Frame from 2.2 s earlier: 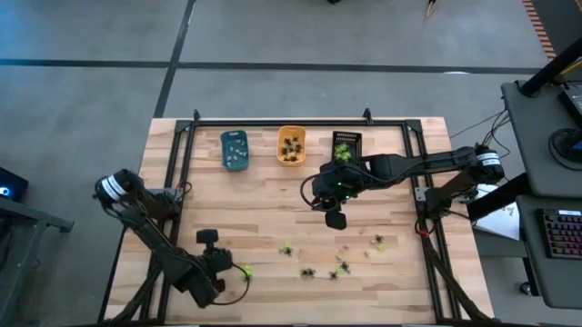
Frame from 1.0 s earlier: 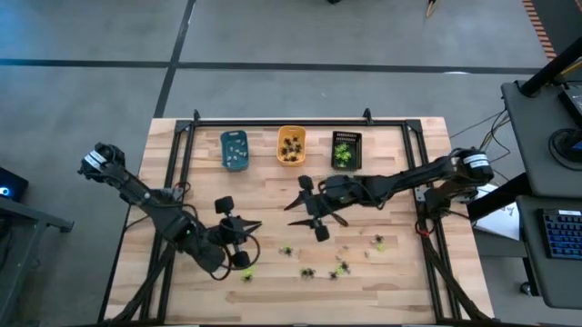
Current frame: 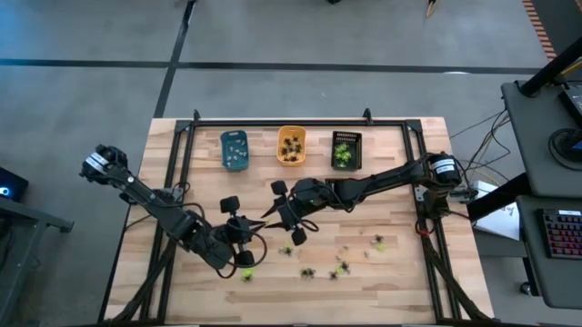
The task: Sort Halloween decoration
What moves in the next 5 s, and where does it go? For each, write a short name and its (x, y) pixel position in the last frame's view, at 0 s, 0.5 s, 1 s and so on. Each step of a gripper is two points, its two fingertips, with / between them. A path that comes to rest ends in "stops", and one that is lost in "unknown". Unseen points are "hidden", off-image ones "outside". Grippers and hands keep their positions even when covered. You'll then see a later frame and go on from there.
green toy spider: (268, 223) (267, 223) (266, 223) hidden hidden hidden (342, 158) hidden (341, 154) stops
robot's left gripper: (265, 222)/(265, 222) (265, 222)/(265, 222) (257, 214)/(258, 220) (251, 209)/(253, 216) (250, 209)/(252, 215) (250, 208)/(251, 215) (250, 208)/(251, 215) (251, 209)/(253, 215) (256, 216)/(258, 224) (259, 235)/(261, 248) (269, 243)/(272, 255)
robot's right gripper: (265, 226)/(262, 219) (265, 223)/(265, 223) (271, 216)/(271, 216) (314, 168)/(314, 167) (343, 143)/(343, 143) (343, 141)/(344, 139) (343, 140)/(344, 136) (334, 151)/(335, 148) (327, 182)/(328, 178) (329, 206)/(329, 203) (326, 218)/(327, 214)

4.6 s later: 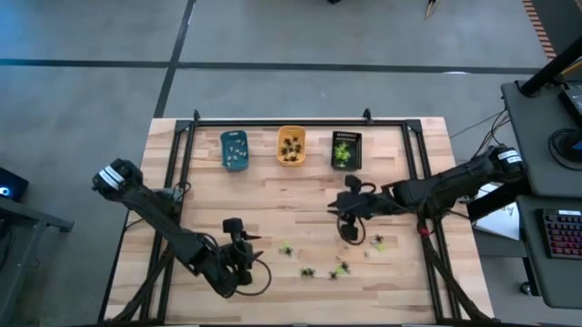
small gray toy skull: (281, 250) (281, 250) (281, 250) (281, 250) (281, 249) (281, 248) (278, 243) (272, 232) hidden hidden hidden
robot's left gripper: (260, 238)/(262, 250) (273, 244)/(275, 256) (279, 245)/(282, 256) (280, 241)/(283, 252) (280, 242)/(282, 249) (280, 244)/(281, 247) (279, 242)/(279, 244) (267, 219)/(268, 221) (239, 162)/(240, 163) (229, 143)/(230, 144) (230, 144)/(231, 146)

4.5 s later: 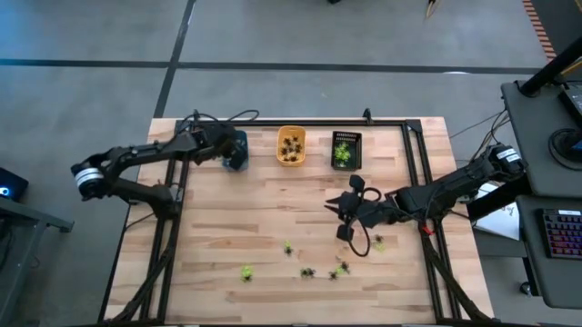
robot's left gripper: (229, 143)/(230, 144) (230, 144)/(231, 146) (228, 142)/(232, 146) (234, 144)/(240, 149) (261, 162)/(265, 169) (268, 181)/(272, 189) (270, 184)/(273, 192) stops
robot's right gripper: (325, 206)/(326, 203) (324, 205)/(324, 202) (324, 205)/(324, 203) (322, 211)/(323, 208) (320, 215)/(321, 213) (333, 231)/(334, 229) (352, 246)/(351, 243) (350, 253)/(349, 245) (348, 251)/(348, 242) (347, 248)/(347, 245) (338, 244)/(338, 244)

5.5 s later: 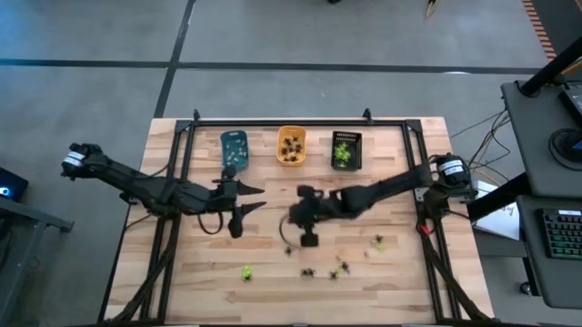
small gray toy skull: hidden (261, 171) (237, 153) (234, 151) stops
robot's left gripper: (264, 191)/(266, 201) (252, 187)/(254, 197) (246, 183)/(248, 193) (244, 182)/(245, 192) (244, 182)/(245, 192) (244, 182)/(245, 192) (249, 185)/(250, 195) (255, 190)/(256, 200) (259, 192)/(260, 202) stops
robot's right gripper: (288, 220)/(288, 220) (261, 171)/(261, 171) (238, 153)/(238, 152) (232, 147)/(232, 147) (232, 148)/(233, 145) (232, 152)/(234, 147) (280, 175)/(281, 171) (316, 198)/(318, 194) (342, 211)/(345, 206) (359, 194)/(365, 189) (350, 194)/(356, 189)

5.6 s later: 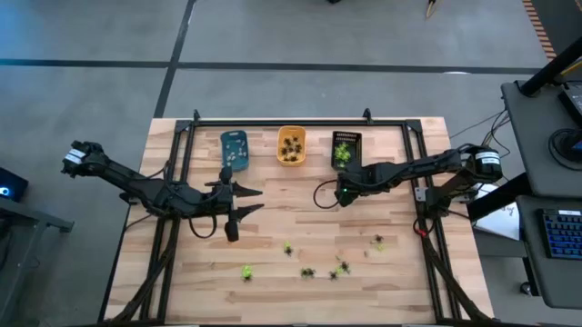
robot's left gripper: (262, 194)/(264, 204) (262, 194)/(264, 204) (262, 194)/(264, 204) (262, 194)/(264, 204) (262, 194)/(264, 204) (262, 194)/(264, 204) (262, 194)/(264, 204) (262, 194)/(264, 204) (262, 195)/(263, 205) (259, 199)/(261, 208) (257, 220)/(258, 228)
robot's right gripper: (350, 189)/(357, 185) (349, 188)/(357, 184) (350, 191)/(357, 187) (353, 190)/(355, 189) (350, 190)/(350, 190) (336, 177)/(336, 177) (349, 146)/(350, 146) (350, 148)/(353, 147) (343, 150)/(349, 147) (335, 164)/(339, 160) (330, 192)/(332, 187)

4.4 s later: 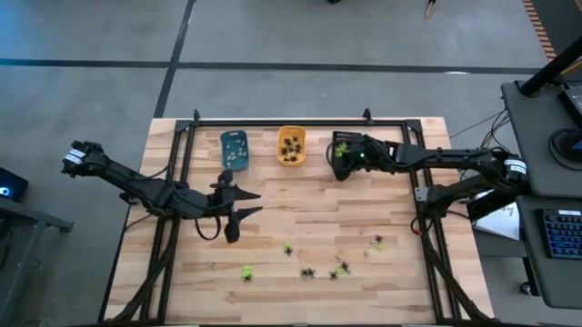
robot's left gripper: (261, 197)/(262, 207) (258, 216)/(259, 224) (247, 240)/(250, 246) (245, 253)/(249, 259) (241, 258)/(242, 264) (245, 264)/(244, 266) (249, 266)/(249, 266) (248, 258)/(248, 258) (245, 260)/(245, 262) stops
robot's right gripper: (336, 159)/(340, 156) (330, 187)/(333, 182) (330, 200)/(332, 195) stops

